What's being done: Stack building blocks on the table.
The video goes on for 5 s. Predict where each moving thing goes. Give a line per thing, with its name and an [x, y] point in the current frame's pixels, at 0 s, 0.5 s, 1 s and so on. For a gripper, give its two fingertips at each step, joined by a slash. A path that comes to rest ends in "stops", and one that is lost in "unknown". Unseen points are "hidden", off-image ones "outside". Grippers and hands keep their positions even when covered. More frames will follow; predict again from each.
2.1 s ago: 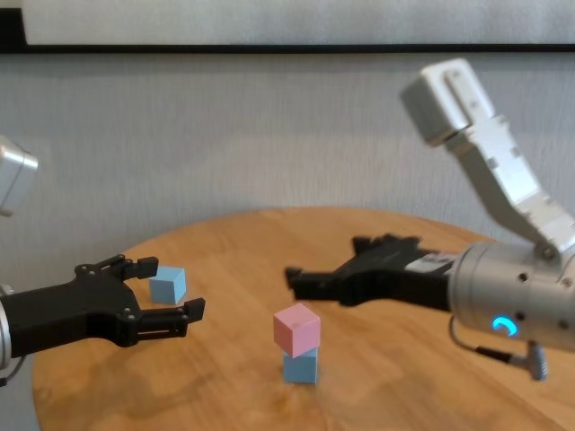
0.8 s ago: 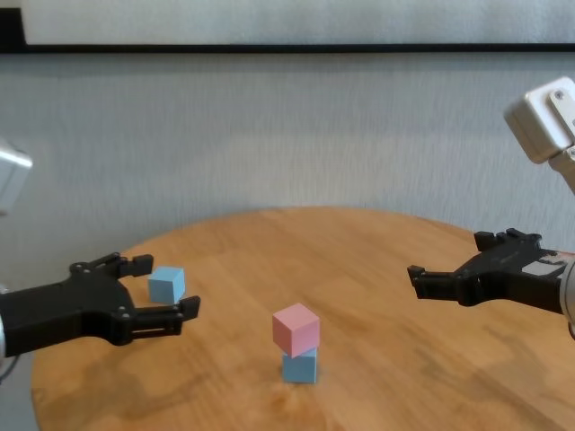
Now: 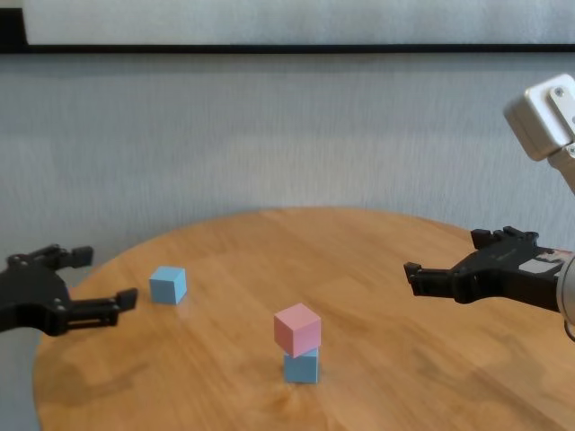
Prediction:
left gripper: [88, 256]/[133, 298] [92, 247]/[136, 283] [104, 243]/[146, 275] [102, 238]/[147, 268] [127, 231]/[173, 263] [134, 235]/[179, 267] [137, 235]/[184, 264] [143, 236]/[190, 263] [145, 240]/[193, 266] [139, 239]/[188, 264] [137, 238]/[186, 262]

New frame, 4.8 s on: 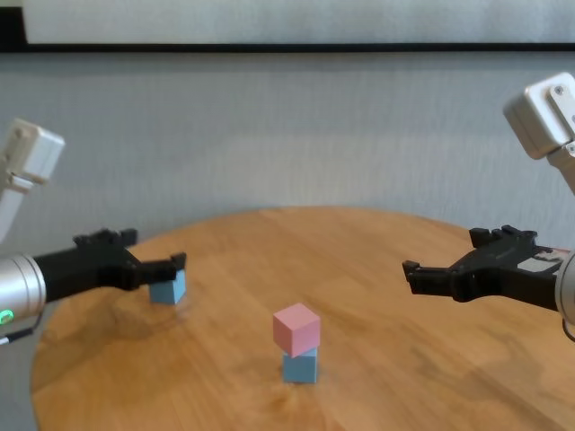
left gripper: [133, 236]/[182, 261] [140, 239]/[190, 263] [147, 242]/[198, 264] [152, 246]/[203, 266] [150, 251]/[200, 272] stops

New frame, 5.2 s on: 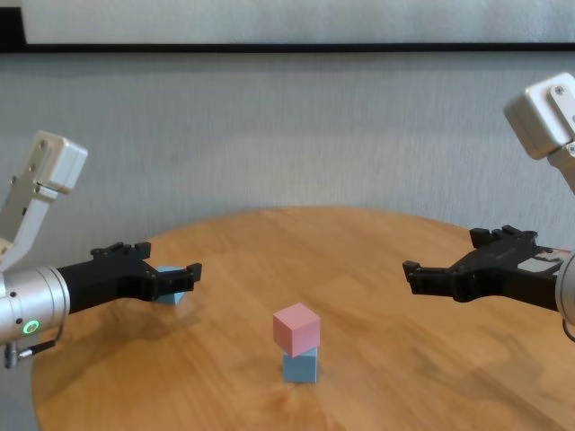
left gripper: [147, 250]/[198, 271] [143, 243]/[194, 267] [138, 255]/[189, 279] [141, 262]/[192, 286] stops

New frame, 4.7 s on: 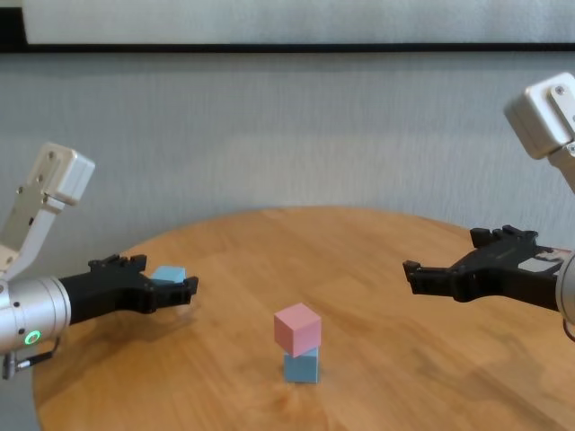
left gripper: [143, 262]/[194, 285] [141, 266]/[193, 289] [145, 264]/[197, 286] [148, 262]/[200, 284] [146, 263]/[200, 283] [145, 265]/[200, 284] [146, 268]/[201, 288] [145, 272]/[199, 291] [146, 274]/[194, 290] [151, 275]/[189, 288] [155, 274]/[184, 284]

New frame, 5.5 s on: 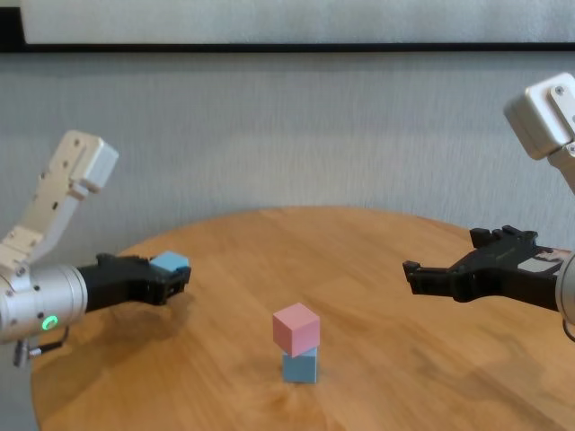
light blue cube: [170, 270] [184, 250] [231, 252] [252, 261] [258, 260] [261, 250] [264, 240] [273, 242] [287, 251] [290, 258] [290, 266]
left gripper: [155, 264]/[186, 275] [170, 242]/[201, 257] [216, 244]/[247, 260] [239, 252]/[268, 270] [244, 251]/[274, 270] [246, 241]/[278, 259] [248, 231]/[282, 249] [257, 232]/[293, 250] [270, 241]/[307, 259] [274, 249]/[310, 267] [275, 257]/[309, 275]

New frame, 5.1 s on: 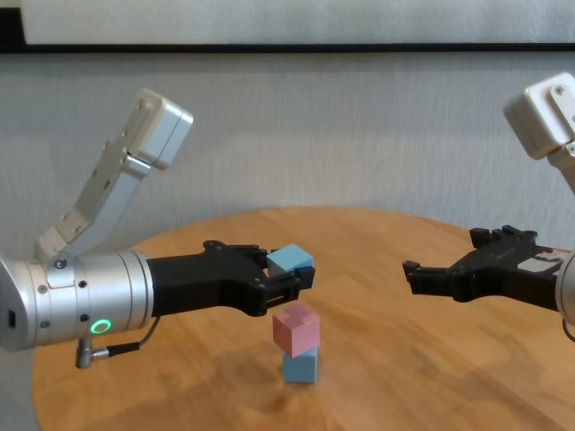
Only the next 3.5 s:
light blue cube: [290, 268] [290, 271] [291, 281] [293, 290] [295, 291] [297, 296] [299, 301] [299, 301]
left gripper: [275, 259]/[309, 277] [274, 261]/[310, 280] [275, 272]/[311, 291] [277, 280]/[312, 299] [279, 281]/[314, 300] [280, 270]/[320, 296] [277, 257]/[325, 291] [229, 222]/[281, 258]

